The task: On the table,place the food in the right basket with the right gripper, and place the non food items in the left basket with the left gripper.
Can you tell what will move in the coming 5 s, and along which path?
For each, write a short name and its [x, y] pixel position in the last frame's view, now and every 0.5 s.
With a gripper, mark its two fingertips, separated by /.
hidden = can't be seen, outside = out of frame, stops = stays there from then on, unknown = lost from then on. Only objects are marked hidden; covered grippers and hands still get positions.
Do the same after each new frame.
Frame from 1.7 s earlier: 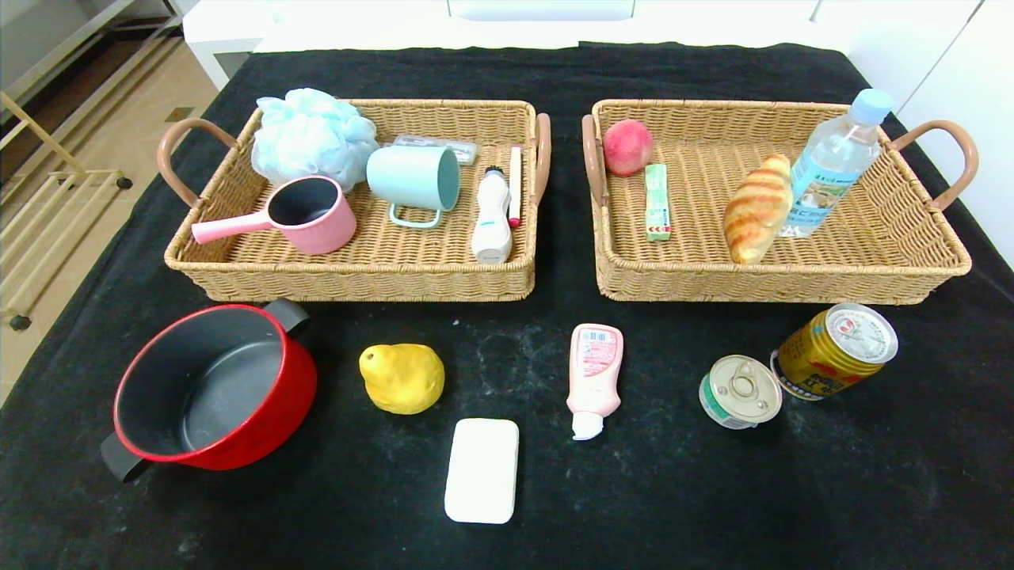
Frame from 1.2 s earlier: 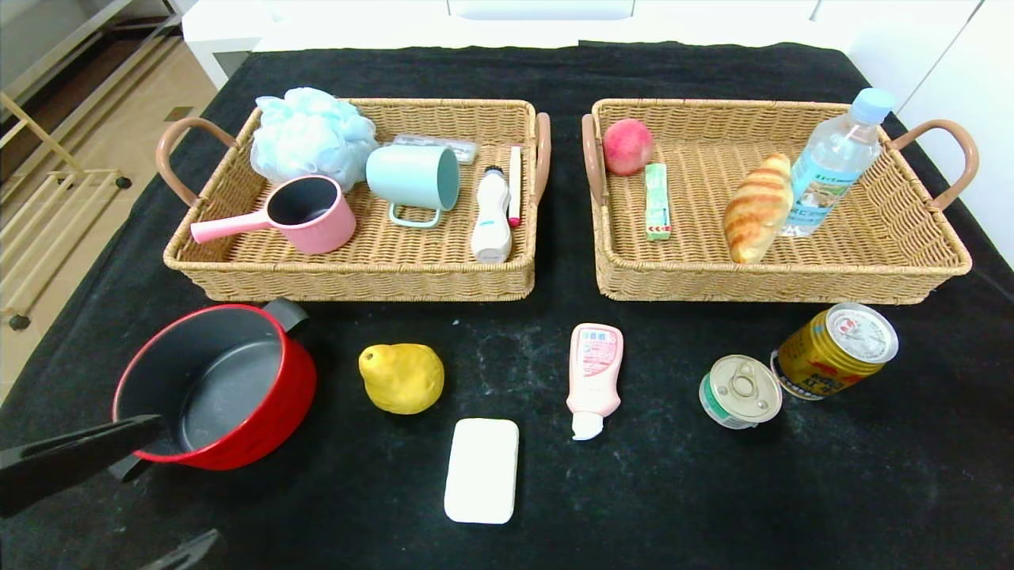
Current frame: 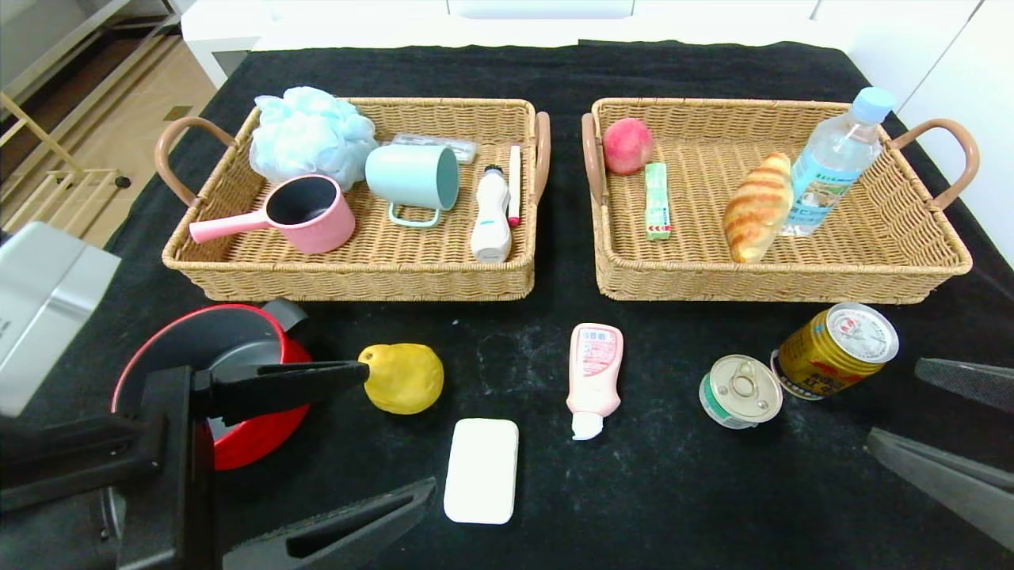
robot's left gripper: [371, 376]/[436, 496] [359, 380]/[421, 508] [337, 379]/[394, 518] [329, 373]/[387, 508] [324, 367]/[382, 498] [323, 368]/[382, 497] [325, 373]/[384, 502] stops
robot's right gripper: [880, 452]/[918, 376] [897, 433]/[941, 356] [904, 374]/[981, 334] [868, 343]/[961, 318] [831, 339]/[932, 331] [794, 319]/[893, 323] [790, 326]/[888, 334] [782, 337]/[878, 347] [778, 348]/[873, 359] [788, 354]/[854, 361] [787, 359]/[853, 366]

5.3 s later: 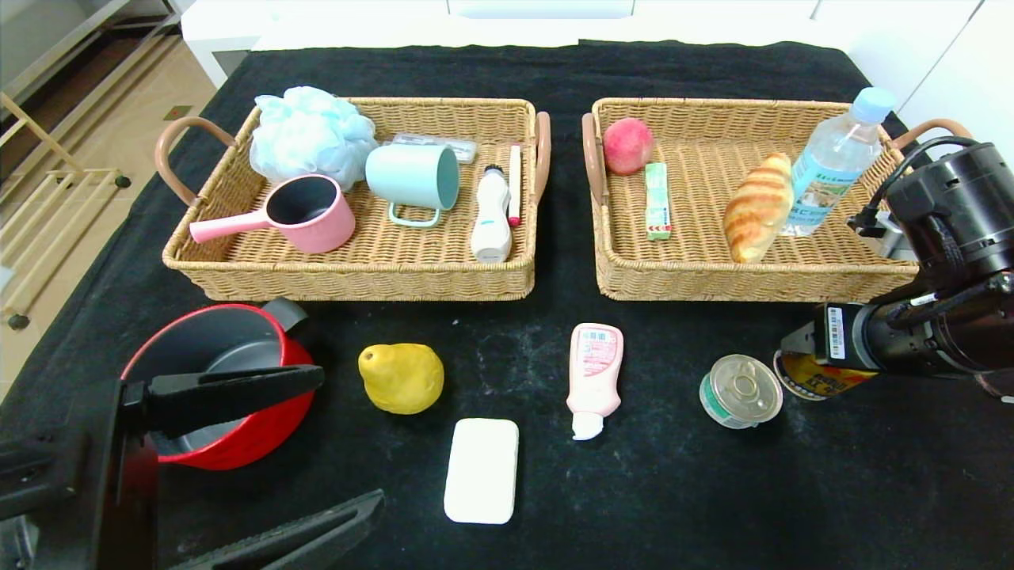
yellow drink can: [835, 352] [851, 334] [841, 273] [787, 206] [721, 144] [698, 133] [704, 150] [704, 165] [704, 180] [701, 179] [700, 171]
robot's left gripper: [325, 379]/[384, 508] [328, 381]/[387, 509] [328, 382]/[388, 509] [327, 376]/[391, 490] [323, 369]/[390, 478] [323, 368]/[390, 478] [320, 359]/[388, 468] [321, 360]/[389, 469] [323, 361]/[391, 470] [324, 361]/[393, 469] [320, 355]/[389, 457]
robot's right gripper: [789, 362]/[855, 370] [805, 334]/[874, 341] [804, 276]/[873, 279] [751, 213]/[819, 213] [669, 138]/[732, 141] [655, 133]/[712, 136] [662, 149]/[718, 151] [662, 150]/[722, 152] [657, 150]/[729, 153] [664, 167]/[745, 167] [698, 211]/[787, 204]

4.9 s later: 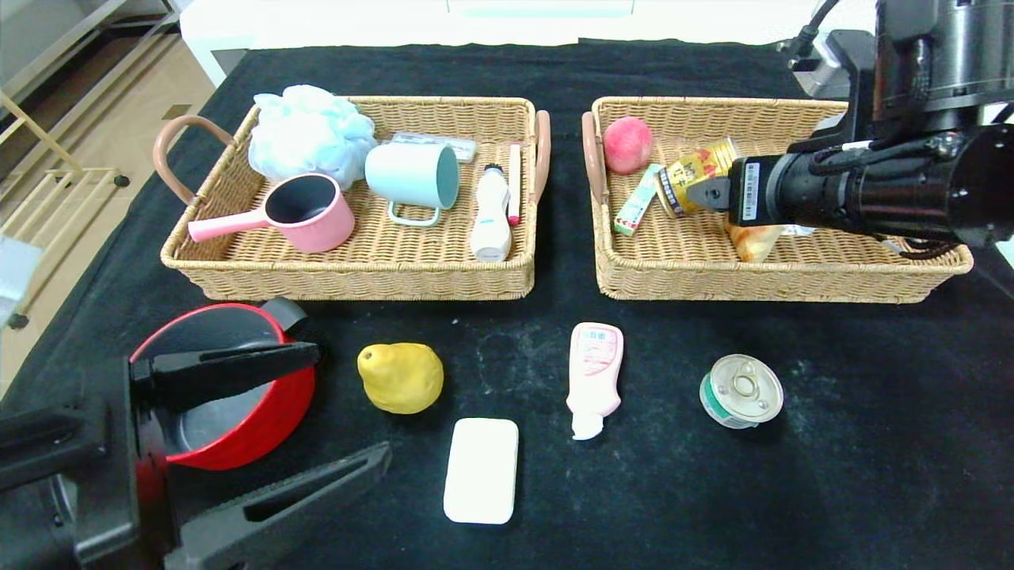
yellow drink can: [699, 176] [704, 157] [709, 139] stops
bread roll: [756, 209] [741, 195] [727, 181] stops
robot's right gripper: [687, 194]/[773, 190] [746, 269]/[844, 259] [778, 336]/[880, 321] [745, 374]/[844, 357] [710, 396]/[808, 382] [693, 401]/[790, 394] [688, 403]/[784, 398] [684, 408]/[779, 402] [685, 408]/[780, 402] [685, 409]/[780, 404] [687, 411]/[771, 408]

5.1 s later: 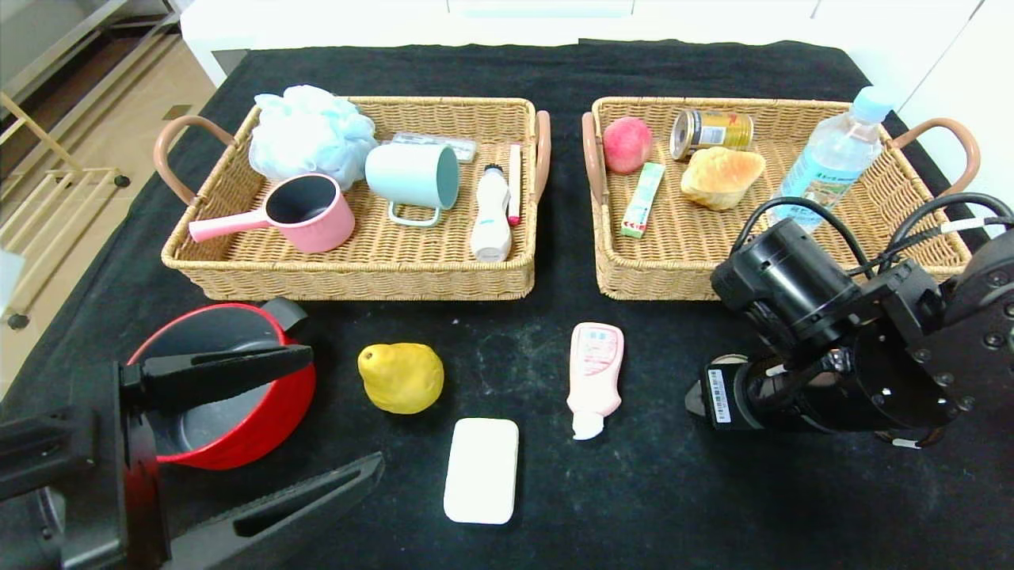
small green-labelled tin: [737, 391] [735, 391] [738, 393] [741, 366] [743, 318] [745, 271] [729, 222] [708, 195] [693, 206] [689, 217] [684, 228]
robot's right gripper: [692, 411]/[765, 409] [698, 413]/[760, 411] [699, 414]/[761, 412] [706, 407]/[769, 405] [723, 374]/[788, 372] [714, 297]/[780, 296] [691, 240]/[753, 240] [670, 210]/[726, 210] [659, 211]/[724, 212] [654, 212]/[730, 213] [663, 209]/[747, 210]

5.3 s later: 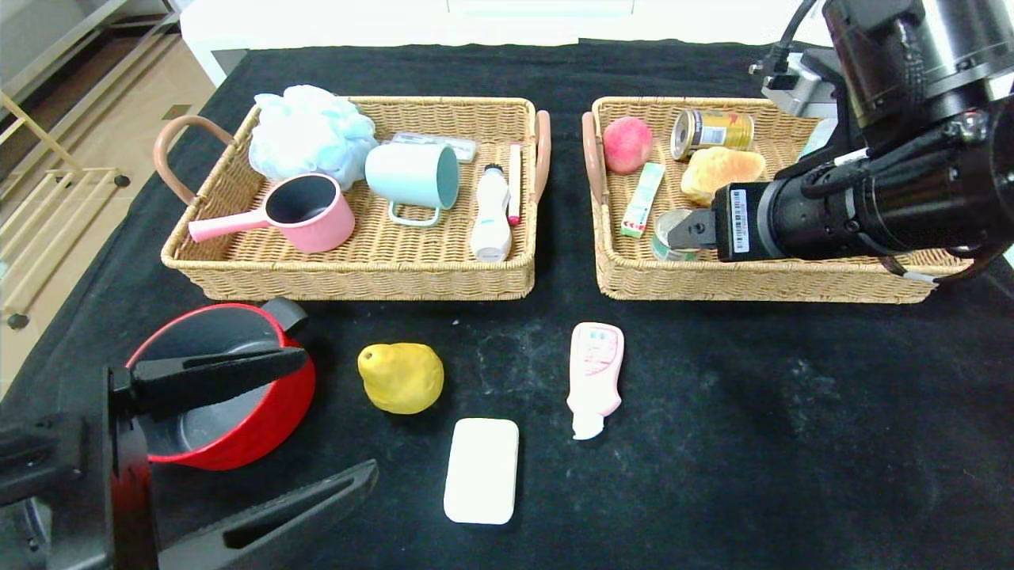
pink lotion bottle: [594, 378] [594, 378] [594, 378] [594, 378] [594, 378] [593, 378] [593, 378] [592, 379] [586, 393] [555, 320] [504, 230]
robot's left gripper: [308, 359]/[376, 474] [311, 359]/[379, 472] [309, 358]/[377, 472] [311, 360]/[379, 474] [308, 357]/[375, 471] [307, 357]/[375, 472] [307, 358]/[375, 472] [307, 358]/[375, 472] [307, 358]/[374, 473] [301, 354]/[369, 471] [286, 342]/[355, 458]
robot's right gripper: [670, 242]/[764, 239] [609, 305]/[711, 294] [551, 363]/[649, 351] [544, 376]/[638, 363] [547, 369]/[637, 358] [563, 370]/[618, 364] [569, 372]/[612, 367] [569, 374]/[613, 368] [558, 379]/[606, 371] [526, 320]/[578, 308] [469, 224]/[521, 216]

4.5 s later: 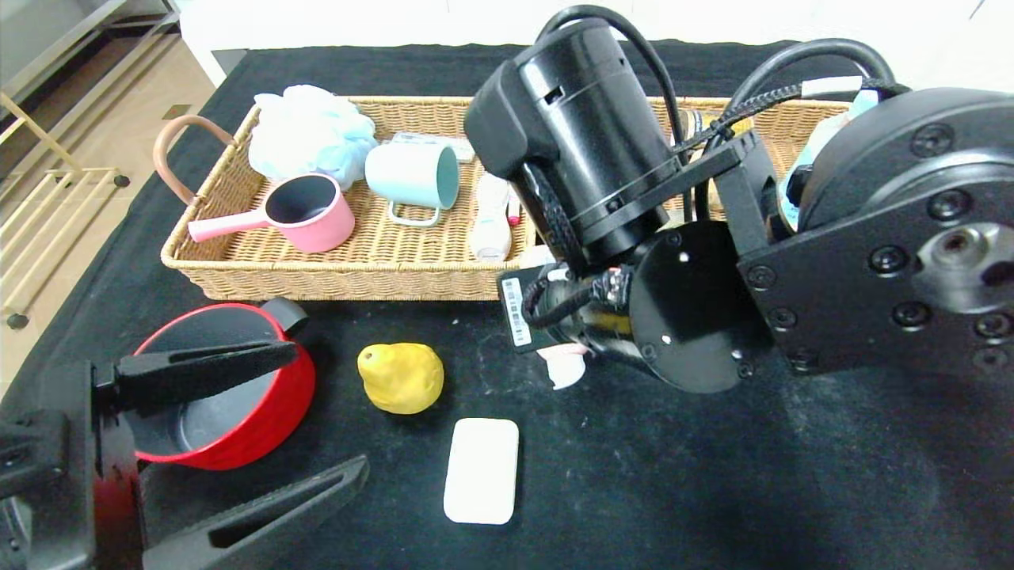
pink lotion bottle: [553, 315] [503, 228] [490, 197] [492, 190] [491, 186] [498, 205] [503, 213] stops
robot's right gripper: [521, 312]/[573, 301] [466, 219]/[518, 211] [454, 182]/[504, 178] [460, 173]/[509, 169] [459, 170]/[507, 165] [445, 174]/[515, 165] [439, 174]/[526, 164] [444, 188]/[540, 172] [478, 227]/[577, 203] [513, 312]/[605, 266] [570, 403]/[630, 322]

